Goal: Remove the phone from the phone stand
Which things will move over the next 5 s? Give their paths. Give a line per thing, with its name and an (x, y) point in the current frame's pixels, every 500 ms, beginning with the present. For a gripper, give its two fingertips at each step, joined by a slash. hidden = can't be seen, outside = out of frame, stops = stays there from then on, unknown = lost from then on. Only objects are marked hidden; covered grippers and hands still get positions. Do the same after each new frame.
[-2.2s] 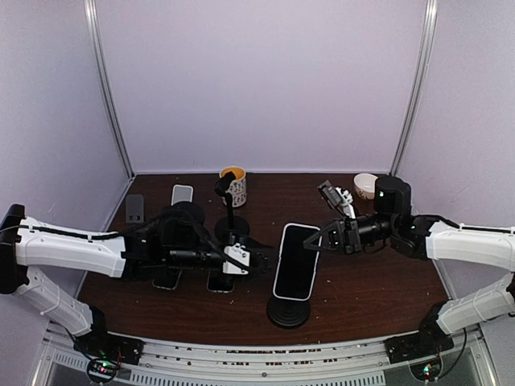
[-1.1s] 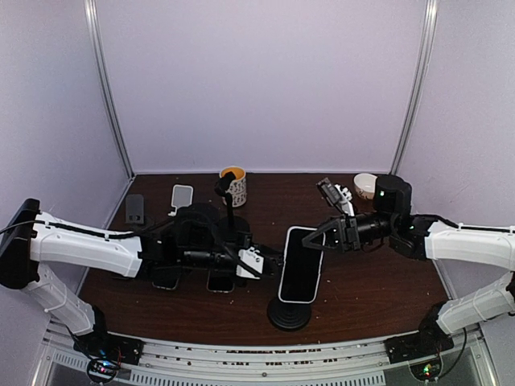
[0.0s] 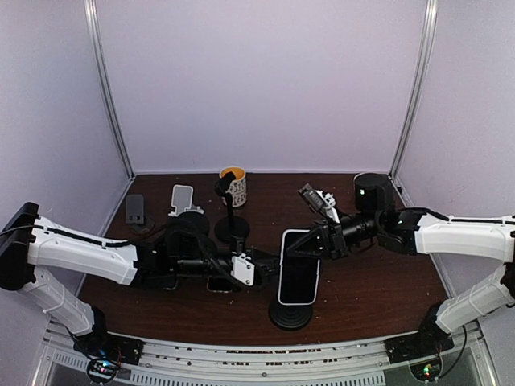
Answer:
white-cased phone: (299, 267) (298, 270) (293, 269) (285, 263) (311, 232) (340, 206) (352, 196) (355, 193) (354, 193) (355, 192) (364, 189)
black round-base clamp phone stand: (294, 296) (294, 297) (300, 298) (307, 299) (307, 299) (307, 299) (307, 299) (308, 299) (308, 298) (297, 273) (291, 213)
left gripper: (288, 273)/(286, 260) (286, 273)/(285, 261) (288, 273)/(287, 259) (290, 273)/(288, 256) (290, 282)/(284, 254) (291, 295)/(281, 256) (306, 302)/(299, 274) (315, 302)/(309, 286) (315, 298)/(310, 288) (303, 271)/(298, 263) (295, 212)/(290, 205)
right gripper: (286, 252)/(292, 249) (285, 256)/(291, 252) (279, 254)/(286, 250) (271, 246)/(278, 243) (302, 215)/(309, 212) (337, 187)/(343, 185) (350, 175)/(356, 174) (353, 172)/(359, 171) (352, 172)/(358, 171) (352, 171)/(359, 170) (363, 167)/(369, 167)

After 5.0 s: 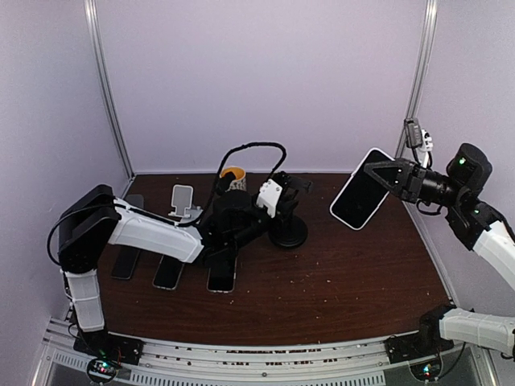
white-cased phone: (364, 189) (363, 191) (362, 194) (360, 195) (355, 201) (341, 228) (319, 259) (311, 264) (303, 273) (294, 277) (292, 269)
left gripper: (295, 211)/(290, 205) (288, 208)/(283, 203) (295, 207)/(290, 202) (299, 210)/(298, 200) (297, 215)/(295, 199) (285, 235)/(269, 207) (296, 268)/(292, 243) (303, 266)/(299, 257) (294, 271)/(293, 268) (287, 273)/(286, 271) (284, 264)/(283, 260)
right gripper: (363, 167)/(369, 167) (363, 170)/(369, 170) (362, 173)/(368, 172) (360, 174)/(366, 173) (354, 181)/(360, 180) (334, 210)/(341, 208) (307, 244)/(313, 241) (298, 249)/(305, 245) (300, 242)/(306, 238) (323, 214)/(330, 204) (343, 207)/(350, 198)

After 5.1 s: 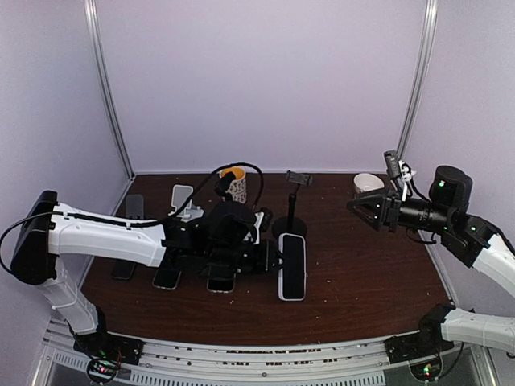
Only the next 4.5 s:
white-cased phone: (292, 267) (291, 267) (292, 271) (292, 271) (288, 275) stops
left gripper: (283, 262)/(282, 258) (285, 263)/(283, 260) (287, 266)/(284, 264) (288, 265)/(284, 264) (289, 263)/(276, 269) (300, 254)/(272, 264) (287, 232)/(276, 229) (239, 204)/(239, 193) (200, 211)/(200, 200) (188, 223)/(188, 212)
right gripper: (347, 206)/(354, 196) (352, 208)/(360, 199) (353, 209)/(361, 199) (351, 209)/(360, 200) (349, 209)/(358, 200) (348, 209)/(357, 200) (352, 204)/(358, 197) (356, 200)/(359, 191) (358, 216)/(357, 207) (358, 229)/(356, 221)

